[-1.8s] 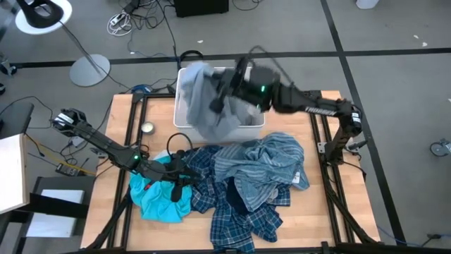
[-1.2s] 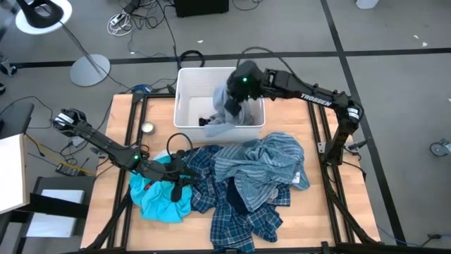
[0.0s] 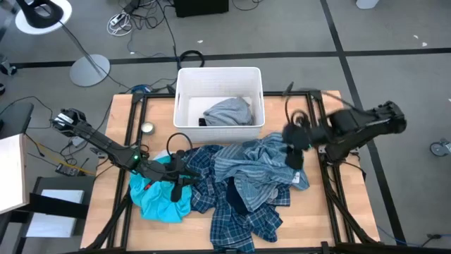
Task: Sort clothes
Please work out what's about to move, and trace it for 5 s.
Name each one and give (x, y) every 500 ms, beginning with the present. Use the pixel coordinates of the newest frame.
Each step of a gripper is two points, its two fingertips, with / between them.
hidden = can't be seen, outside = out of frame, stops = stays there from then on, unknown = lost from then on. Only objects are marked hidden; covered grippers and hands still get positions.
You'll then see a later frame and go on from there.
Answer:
blue striped shirt: (261, 167) (261, 167) (260, 167) (255, 162) (232, 127) (225, 120) (225, 125) (225, 128) (225, 127) stops
robot's left gripper: (200, 175)/(200, 181) (200, 175)/(200, 180) (200, 175)/(200, 180) (200, 175)/(200, 180) (200, 175)/(200, 180) (200, 175)/(200, 180) (200, 175)/(200, 180) (200, 175)/(200, 180) (201, 175)/(201, 180) (199, 174)/(199, 179) (192, 163)/(193, 167)
robot's right gripper: (280, 151)/(283, 143) (272, 170)/(273, 163) (262, 170)/(262, 168) (253, 153)/(253, 152) (231, 91)/(231, 90) (219, 20)/(219, 20) (230, 91)/(230, 91) (239, 109)/(241, 103) (263, 107)/(266, 98) (291, 135)/(295, 127) (269, 152)/(273, 145)

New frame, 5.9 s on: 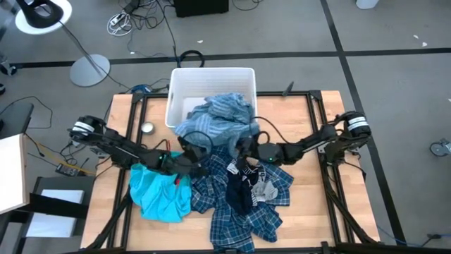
white plastic basket: (211, 104) (206, 104) (206, 104) (208, 104) (208, 104) (207, 104) (207, 104) (217, 104) (226, 104) (232, 104) (234, 104)
blue striped shirt: (219, 123) (214, 122) (214, 116) (206, 110) (206, 113) (206, 115) (206, 118) (216, 117) (227, 116) (233, 115) (235, 114)
robot's left gripper: (208, 146)/(208, 146) (216, 143)/(216, 143) (212, 123)/(212, 123) (181, 92)/(181, 92) (177, 103)/(177, 103) (172, 123)/(172, 123) (171, 129)/(171, 129) (171, 134)/(171, 134) (178, 140)/(178, 140) (181, 141)/(181, 141) (183, 148)/(183, 148)
robot's right gripper: (230, 142)/(230, 142) (211, 145)/(211, 145) (205, 116)/(205, 116) (219, 84)/(219, 84) (220, 98)/(220, 98) (210, 107)/(210, 107) (205, 110)/(205, 110) (230, 107)/(230, 107) (241, 95)/(241, 95) (241, 103)/(241, 103) (229, 109)/(229, 109)

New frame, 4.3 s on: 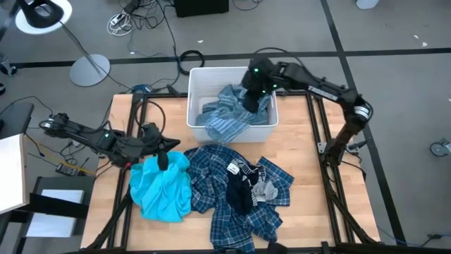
white plastic basket: (232, 104) (232, 104) (238, 104) (242, 104) stops
blue striped shirt: (233, 115) (233, 115) (239, 112) (243, 109) stops
turquoise garment: (161, 188) (161, 188) (161, 188) (161, 188) (161, 188) (161, 188) (161, 188) (163, 191) (171, 187) (191, 129) (200, 86)
robot's left gripper: (180, 141)/(180, 141) (181, 144)/(181, 144) (186, 152)/(186, 152) (187, 151)/(187, 151) (187, 149)/(188, 151) (183, 143)/(186, 151) (162, 158)/(167, 164) (163, 173)/(164, 174) (188, 162)/(188, 162) (191, 83)/(191, 83) outside
robot's right gripper: (243, 97)/(243, 97) (229, 103)/(229, 103) (239, 103)/(239, 103) (255, 85)/(255, 85) (284, 111)/(284, 111) (286, 138)/(286, 138) (281, 144)/(281, 144) (280, 144)/(280, 143) stops

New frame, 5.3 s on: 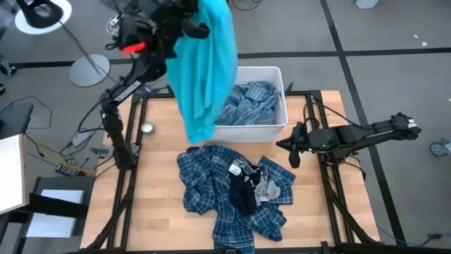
turquoise garment: (203, 65) (215, 89) (225, 109) (225, 109) (225, 109) (226, 108) (226, 108) (229, 106) (233, 104) stops
robot's left gripper: outside (234, 51)/(234, 51) (241, 101)/(243, 103) (233, 100)/(236, 103) (212, 98)/(214, 102) (217, 116)/(217, 116) (221, 113)/(221, 113) (216, 117)/(216, 117) (227, 92)/(227, 92) (222, 99)/(222, 99) (202, 140)/(202, 140)
robot's right gripper: (276, 144)/(276, 144) (276, 145)/(276, 145) (276, 145)/(276, 145) (276, 145)/(276, 145) (276, 144)/(276, 144) (275, 144)/(276, 144) (275, 143)/(275, 143) (275, 143)/(275, 143) (275, 143)/(275, 143) (276, 146)/(276, 146) (274, 156)/(274, 155)

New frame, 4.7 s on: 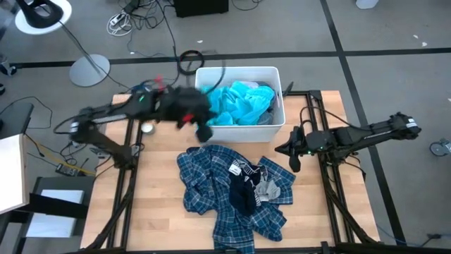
gray sock: (267, 190) (267, 190) (267, 190) (267, 190) (266, 185) (257, 150) (242, 98) stops
robot's left gripper: (218, 113)/(218, 113) (194, 148)/(194, 148) (190, 157)/(190, 157) stops
robot's right gripper: (275, 150)/(275, 149) (275, 164)/(275, 163) (274, 181)/(274, 181) (270, 192)/(269, 186) (266, 185)/(266, 185) (242, 119)/(242, 119) (248, 79)/(249, 78) (255, 94)/(258, 88) (260, 153)/(260, 146) (255, 166)/(255, 160) (255, 168)/(255, 162)

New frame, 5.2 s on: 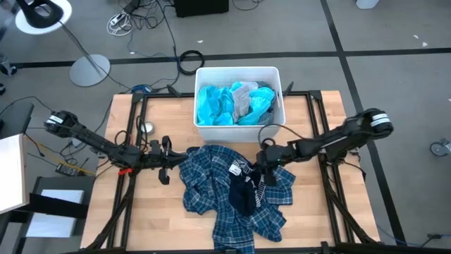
navy underwear: (247, 186) (245, 181) (232, 86) (236, 98) (234, 107) stops
blue plaid shirt: (237, 195) (237, 195) (237, 195) (237, 195) (237, 195) (237, 195) (237, 195) (237, 195) (237, 195) (218, 195) (215, 175)
robot's right gripper: (253, 173)/(252, 168) (233, 150)/(233, 150) (248, 48)/(248, 48) (230, 90)/(230, 90) (226, 112)/(229, 109) (226, 108)/(231, 104) (249, 92)/(252, 85) (255, 144)/(257, 136) (231, 177)/(231, 168) (211, 181)/(211, 178) (204, 152)/(204, 152)

